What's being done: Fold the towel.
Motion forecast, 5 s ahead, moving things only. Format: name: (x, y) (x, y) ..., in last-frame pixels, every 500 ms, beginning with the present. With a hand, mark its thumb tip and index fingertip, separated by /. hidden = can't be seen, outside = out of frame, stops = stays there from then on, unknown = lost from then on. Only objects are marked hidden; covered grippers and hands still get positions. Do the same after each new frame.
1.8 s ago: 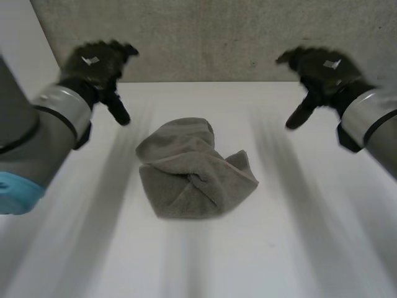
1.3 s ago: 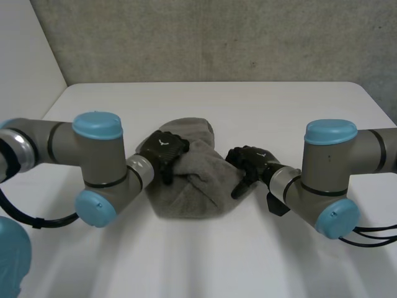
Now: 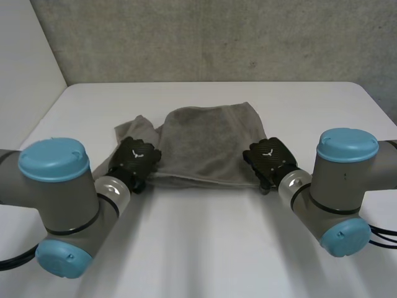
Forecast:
gray towel: (190, 149) (192, 148) (199, 148) (209, 156) (214, 159) (214, 159) (215, 160) (215, 159) (219, 156) (236, 145) (238, 152)
left robot hand: (139, 189)/(157, 160) (137, 186)/(153, 158) (134, 185)/(150, 156) (127, 189)/(146, 152) (127, 207)/(142, 181) (134, 198)/(146, 179) (136, 199)/(149, 188) (140, 198)/(151, 185) (141, 184)/(152, 172) (125, 150)/(136, 133) (100, 102)/(112, 84)
right robot hand: (264, 189)/(248, 161) (281, 169)/(269, 150) (308, 138)/(300, 125) (332, 169)/(322, 153) (346, 170)/(337, 156) (345, 171)/(336, 156) (345, 171)/(336, 156) (345, 171)/(336, 156) (348, 164)/(339, 148) (364, 128)/(355, 110) (358, 99)/(341, 81)

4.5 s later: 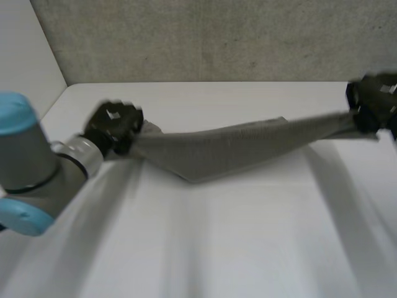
gray towel: (236, 145) (238, 152) (211, 24) (207, 73) (203, 122) (201, 141) (214, 161) (220, 160) (215, 160) stops
left robot hand: (125, 150)/(136, 133) (100, 102)/(112, 84) outside outside (103, 187)/(114, 166) (92, 177)/(100, 160) (60, 189)/(78, 163) (99, 151)/(110, 133) (116, 147)/(126, 112) (95, 143)/(109, 93) (90, 144)/(103, 99)
right robot hand: (364, 128)/(355, 110) (358, 99)/(341, 81) outside outside (318, 178)/(307, 160) (319, 177)/(308, 159) (368, 197)/(348, 181) (329, 137)/(315, 119) (311, 136)/(299, 106) (326, 178)/(306, 132) (328, 185)/(308, 139)

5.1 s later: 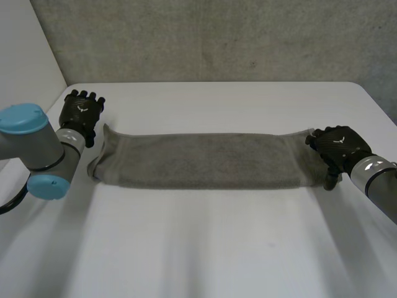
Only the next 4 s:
gray towel: (214, 160) (214, 160) (234, 163) (242, 166) (212, 165) (213, 165) (213, 166) (200, 166) (184, 167)
left robot hand: (89, 145)/(102, 100) (88, 156)/(102, 104) (93, 158)/(107, 105) (96, 153)/(111, 97) (112, 155)/(127, 100) (136, 165)/(150, 111) (161, 175)/(173, 123) (151, 161)/(161, 105) (133, 140)/(141, 79)
right robot hand: (328, 187)/(309, 141) (335, 183)/(321, 149) (362, 164)/(352, 144) (304, 159)/(291, 137) (184, 185)/(166, 162) (229, 187)/(213, 164) (274, 189)/(260, 167) (232, 187)/(214, 159) (169, 184)/(145, 149)

